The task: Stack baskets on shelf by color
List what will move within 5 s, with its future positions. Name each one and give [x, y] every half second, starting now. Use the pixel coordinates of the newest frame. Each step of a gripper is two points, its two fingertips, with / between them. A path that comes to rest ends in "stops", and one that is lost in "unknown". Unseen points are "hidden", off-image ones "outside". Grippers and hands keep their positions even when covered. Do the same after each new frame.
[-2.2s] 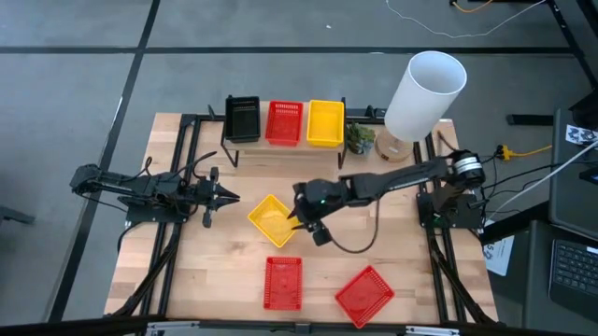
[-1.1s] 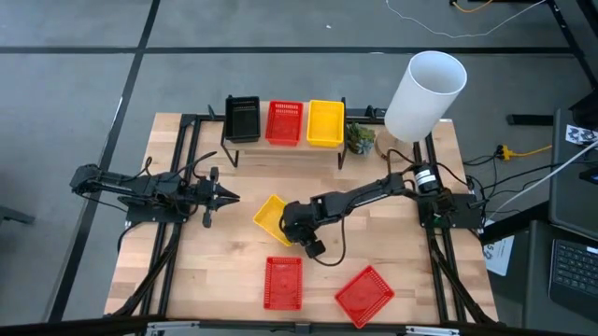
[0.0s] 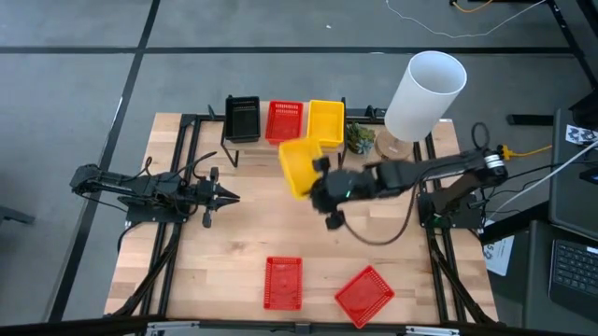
yellow basket: [303, 167] [321, 120] [330, 115] [328, 119] stops
robot's right gripper: [303, 194]/[303, 194] [315, 141]/[315, 141] [321, 138]/[321, 138] [321, 139]/[322, 134] [323, 137]/[324, 130] [325, 142]/[326, 134] [325, 138]/[326, 131] [323, 137]/[324, 130] [331, 139]/[331, 133] stops

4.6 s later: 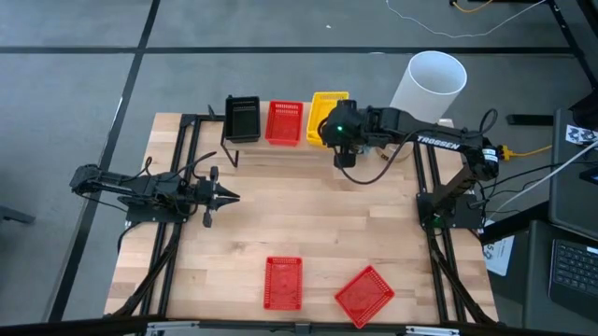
red basket: [364, 296] [364, 296] [364, 296] [364, 296] [364, 296] [364, 296] [365, 296] [342, 266] [322, 240] [313, 230] [313, 230]
robot's right gripper: [331, 133]/[331, 133] [330, 137]/[330, 136] [331, 141]/[332, 134] [336, 131]/[338, 125] [341, 179]/[343, 172] [354, 271]/[356, 265] [373, 296]/[375, 291] [343, 267]/[344, 262] [314, 235]/[314, 230] [331, 280]/[330, 275] [336, 264]/[336, 259]

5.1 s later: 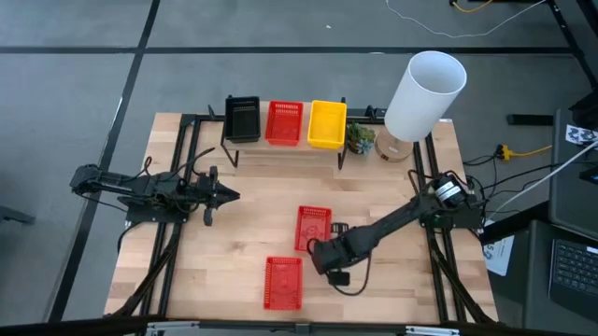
red basket: [313, 230] [303, 225] [303, 225] [301, 217] [299, 210] [298, 207] [298, 206] [299, 205] [301, 204] [277, 180] [284, 118]
robot's left gripper: [240, 195]/[240, 197] [240, 195]/[240, 197] [238, 209]/[238, 210] [242, 226]/[242, 226] [248, 242]/[248, 243] [245, 238]/[245, 238] [230, 229]/[230, 229] [231, 225]/[231, 225] [237, 205]/[237, 205] stops
robot's right gripper: [333, 259]/[333, 254] [323, 228]/[323, 223] [326, 258]/[326, 253] [308, 247]/[308, 242] [305, 246]/[305, 241] [307, 233]/[307, 228] [308, 227]/[308, 222] [310, 226]/[310, 222] [305, 226]/[305, 226] [283, 208]/[283, 208] [287, 142]/[287, 142]

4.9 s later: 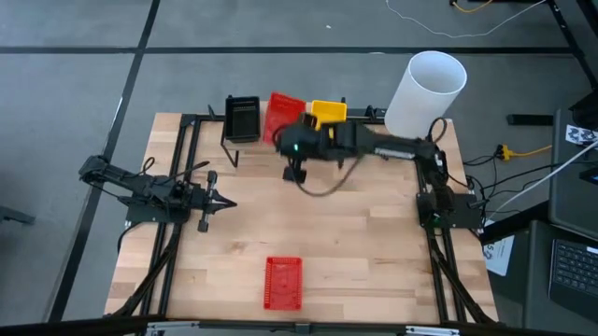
red basket: [283, 283] [283, 283] [283, 283] [283, 283] [283, 283] [283, 283] [283, 283] [289, 264] [298, 236] [298, 224] [298, 224]
robot's right gripper: [285, 149]/[285, 149] [288, 134]/[288, 134] [290, 137]/[290, 137] [293, 138]/[293, 137] [293, 140]/[294, 135] [282, 180]/[283, 173] [276, 292]/[274, 284] [293, 267]/[294, 260] [298, 218]/[299, 212] [295, 239]/[295, 232] [299, 248]/[299, 241]

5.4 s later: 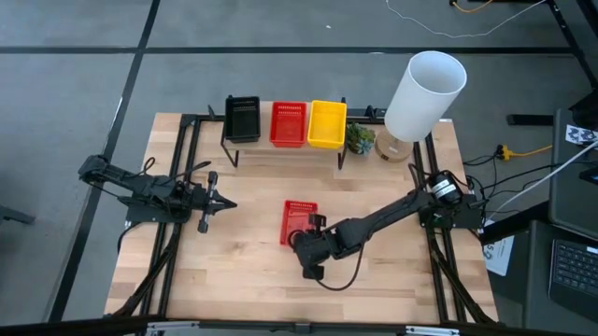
red basket: [298, 224] [301, 223] [304, 224] [283, 206] [269, 152] [280, 133] [291, 115] [289, 123] stops
robot's right gripper: [302, 250]/[302, 243] [305, 253]/[306, 246] [305, 249]/[305, 248] [289, 231]/[289, 231] [274, 179]/[274, 179] [283, 140]/[283, 140] [291, 136]/[291, 136] [291, 139]/[292, 133] [287, 137]/[288, 130] [279, 131]/[281, 124] [272, 129]/[274, 122]

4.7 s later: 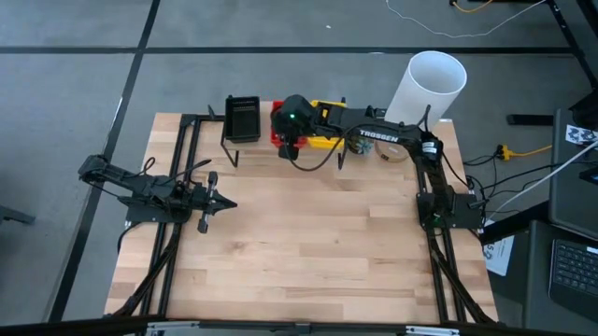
robot's right gripper: [276, 133]/[277, 126] [271, 128]/[272, 122] [287, 155]/[287, 148] [288, 157]/[289, 151] [283, 145]/[284, 138] [299, 169]/[299, 162] [310, 220]/[309, 213] [359, 221]/[359, 215] [371, 201]/[370, 196] stops

